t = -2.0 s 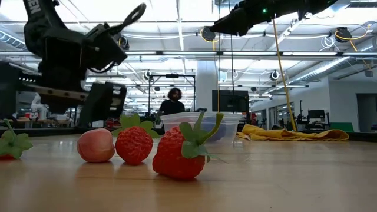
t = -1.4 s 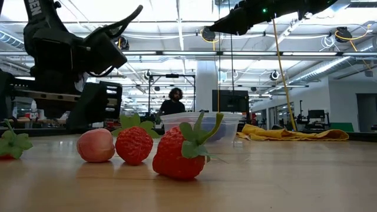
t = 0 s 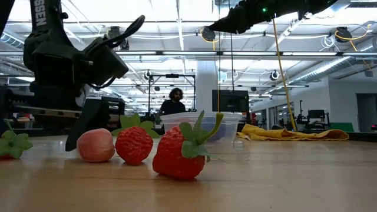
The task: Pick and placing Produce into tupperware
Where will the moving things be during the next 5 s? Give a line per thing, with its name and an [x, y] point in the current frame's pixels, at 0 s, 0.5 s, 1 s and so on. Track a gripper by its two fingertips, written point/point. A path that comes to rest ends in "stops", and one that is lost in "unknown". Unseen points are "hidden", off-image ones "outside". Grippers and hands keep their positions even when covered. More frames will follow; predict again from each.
red toy strawberry: [11, 146] [11, 146] [11, 146] [11, 146] [11, 146] [12, 146] [12, 146] [12, 146] [14, 146] [23, 145] [28, 144]
robot's left gripper: [64, 145]/outside [53, 146]/outside [53, 146]/outside [62, 148]/outside [68, 148]/outside [77, 153]/outside [70, 152]/outside [68, 151]/outside [67, 152]/outside [50, 153]/outside [33, 155]/[1, 154]
robot's right gripper: [212, 28]/[218, 25] [212, 28]/[218, 25] [212, 28]/[218, 25] [211, 25]/[218, 23] [211, 24]/[218, 23] [210, 20]/[218, 20] stops

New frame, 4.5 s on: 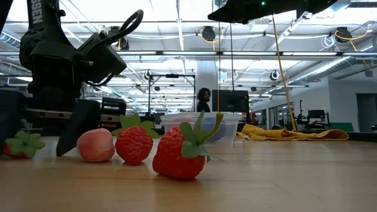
red toy strawberry: [23, 145] [28, 144] [64, 142] [110, 118] [157, 94] [181, 86] [185, 95] [186, 100] [185, 104] [186, 104] [186, 99]
robot's left gripper: [50, 153]/outside [33, 155]/[1, 154] [76, 147]/[49, 146] [130, 123]/[111, 121] [172, 96]/[163, 94] [192, 87]/[188, 84] [193, 98]/[191, 96] [187, 110]/[187, 108] [191, 107]/[191, 104] [186, 114]/[186, 111] [185, 103]/[185, 101]

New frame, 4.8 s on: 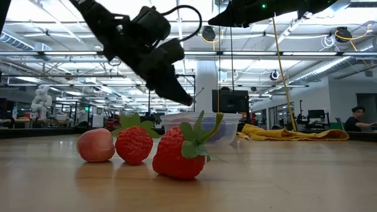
red toy strawberry: [187, 100] [184, 98] [183, 98] [186, 101] [187, 111] [186, 113] hidden hidden hidden hidden hidden
robot's left gripper: [189, 104]/[189, 101] [181, 102]/[181, 100] [184, 100]/[183, 98] [189, 107]/[188, 106] [188, 114]/[187, 113] [187, 117]/[186, 116] [186, 117]/[185, 117] [188, 106]/[188, 105] [178, 55]/[176, 44] [167, 22]/[168, 15] outside
robot's right gripper: [211, 23]/[218, 25] [211, 25]/[218, 25] [212, 16]/[221, 15] [213, 17]/[223, 16] [213, 17]/[223, 16] [213, 18]/[223, 16] [213, 18]/[223, 16] [213, 20]/[222, 18] [213, 20]/[222, 18] [214, 15]/[223, 12] [214, 14]/[223, 11]

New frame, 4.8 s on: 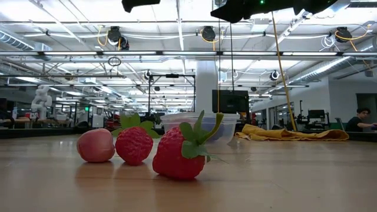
robot's left gripper: [159, 3]/outside outside outside stops
robot's right gripper: [214, 15]/[223, 12] [210, 12]/[219, 14] outside outside outside/[154, 32] [159, 34]/[151, 74] [161, 43]/[154, 80] [154, 48]/[150, 80] [149, 55]/[147, 81] [116, 81]/[117, 107] [121, 85]/[121, 112]

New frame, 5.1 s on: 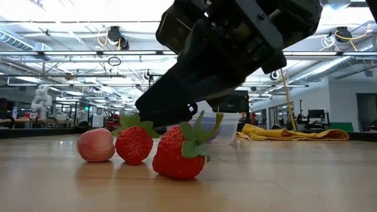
red toy strawberry: [134, 141] [134, 141] [134, 141] [133, 141] [127, 141] [121, 141] [117, 144] [112, 146] [108, 147] [107, 147] [101, 145]
robot's right gripper: [123, 88]/[123, 115] [128, 111]/[128, 131] [124, 114]/[126, 134] [124, 116]/[126, 132] [123, 116]/[125, 129] [118, 109]/[120, 121] [119, 110]/[120, 122] [125, 119]/[127, 133] [120, 111]/[124, 130] [101, 97]/[111, 115] [101, 100]/[114, 118]

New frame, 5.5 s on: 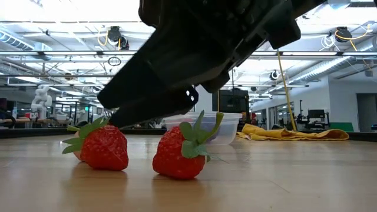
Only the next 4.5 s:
red toy strawberry: [101, 145] [101, 145] [99, 148] [98, 150] [97, 150] [100, 149] [103, 148] [129, 117] [161, 96] [184, 95]
red toy strawberry with long stem: [183, 150] [183, 150] [183, 150] [183, 150] [183, 150] [183, 150] [183, 150] [193, 151] [200, 151] [200, 151]
pink toy peach: [90, 145] [90, 145] [57, 146] [51, 146] stops
robot's right gripper: [86, 75]/[104, 105] [88, 89]/[108, 113] [51, 130]/[83, 149] [83, 160]/[105, 171] [97, 151]/[114, 163] [96, 151]/[114, 163] [102, 156]/[112, 162] [120, 125]/[125, 134] [165, 72]/[166, 76] [191, 87]/[193, 88]

